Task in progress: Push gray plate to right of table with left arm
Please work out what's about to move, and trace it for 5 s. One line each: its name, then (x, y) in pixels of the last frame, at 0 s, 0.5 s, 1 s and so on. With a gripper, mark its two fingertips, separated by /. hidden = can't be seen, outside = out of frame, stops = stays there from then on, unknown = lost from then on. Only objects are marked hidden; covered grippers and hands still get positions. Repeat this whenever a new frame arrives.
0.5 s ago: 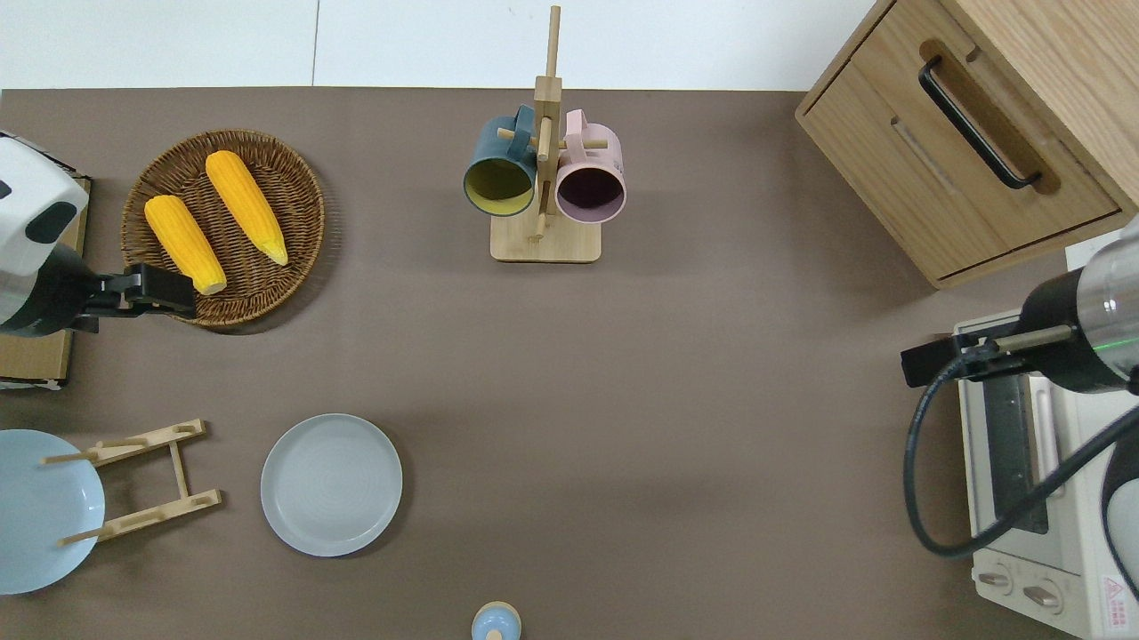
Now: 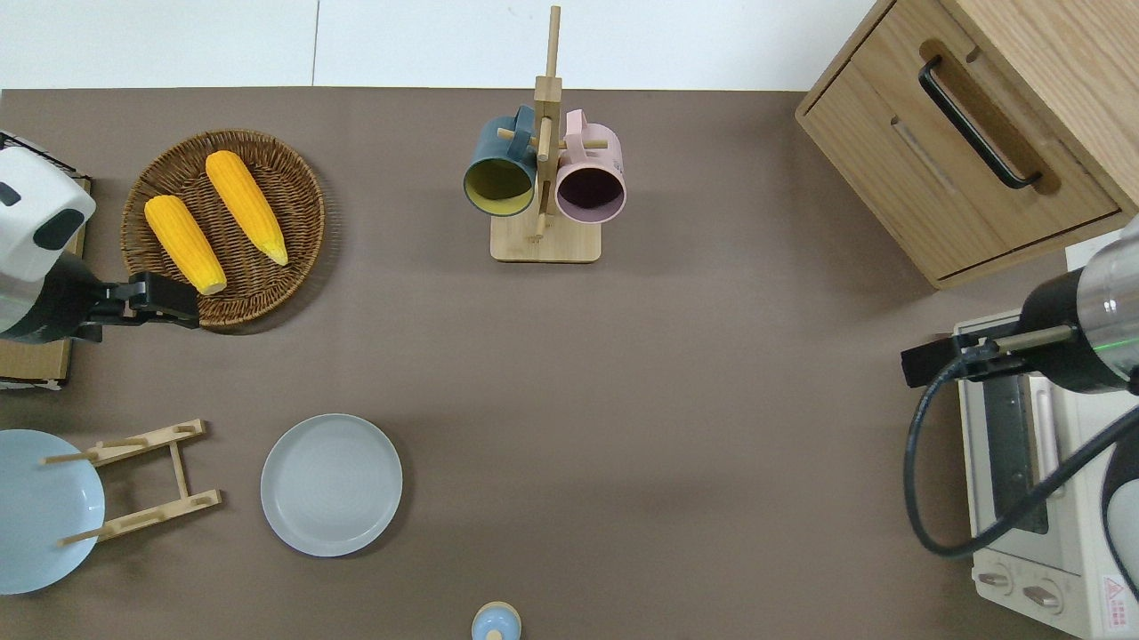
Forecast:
gray plate: (331, 484) (331, 484) (331, 484) (331, 484) (331, 484) (330, 480) (328, 469) (327, 468) (338, 455) (384, 432) (459, 416)
robot's left gripper: (194, 320)/(104, 334) (202, 360)/(117, 375) (235, 415)/(158, 429) (264, 453)/(193, 466) (284, 469)/(218, 479) (282, 470)/(250, 474) (270, 470)/(265, 471) (269, 470)/(266, 470) (270, 467)/(267, 467) (318, 443)/(315, 444) (404, 435)/(401, 436)

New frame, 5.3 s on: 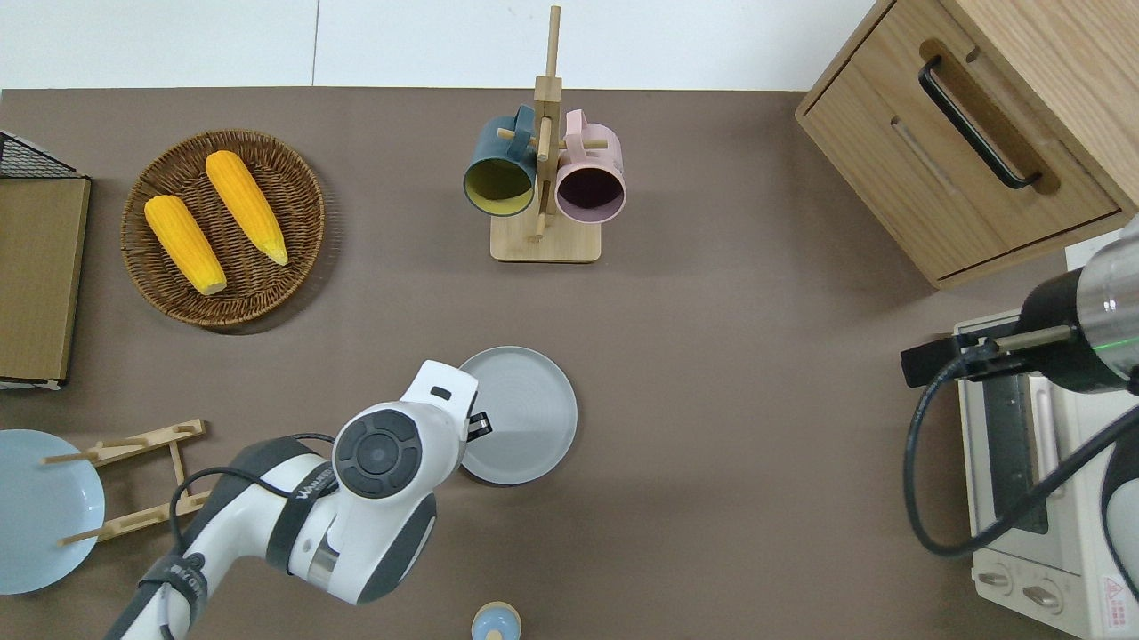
gray plate: (509, 414) (604, 418) (644, 418) (669, 418) stops
robot's left gripper: (452, 439)/(450, 440) (553, 446)/(550, 447) (610, 450)/(608, 452) (617, 451)/(615, 452) (626, 447)/(603, 460) (633, 433)/(579, 464) (580, 409)/(518, 436) (467, 372)/(390, 393) (356, 339)/(267, 358) (277, 338)/(186, 345) (249, 332)/(153, 337)

